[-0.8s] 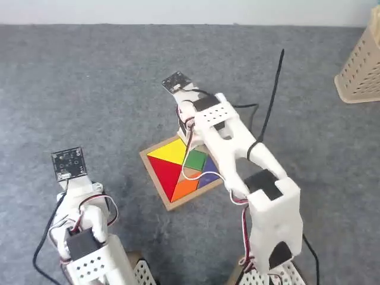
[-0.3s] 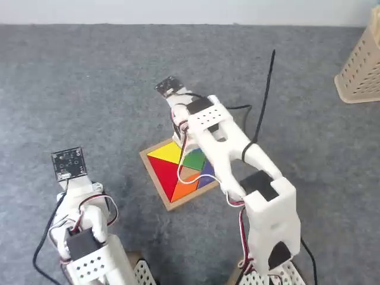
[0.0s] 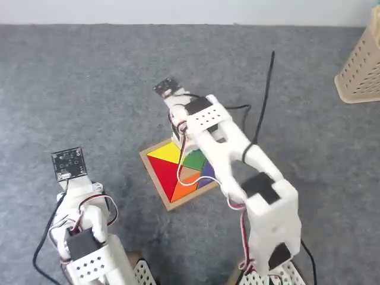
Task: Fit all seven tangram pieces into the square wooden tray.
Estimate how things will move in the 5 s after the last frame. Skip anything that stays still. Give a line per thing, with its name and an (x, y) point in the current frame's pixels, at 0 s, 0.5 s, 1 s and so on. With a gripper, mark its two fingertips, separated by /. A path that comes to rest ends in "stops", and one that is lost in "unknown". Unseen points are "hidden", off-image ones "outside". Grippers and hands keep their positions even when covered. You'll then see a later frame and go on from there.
right gripper: (194, 139)/(189, 141) (205, 138)/(201, 141) (235, 157)/(231, 160) (265, 177)/(260, 179) (281, 186)/(276, 187) (284, 188)/(279, 189) stops

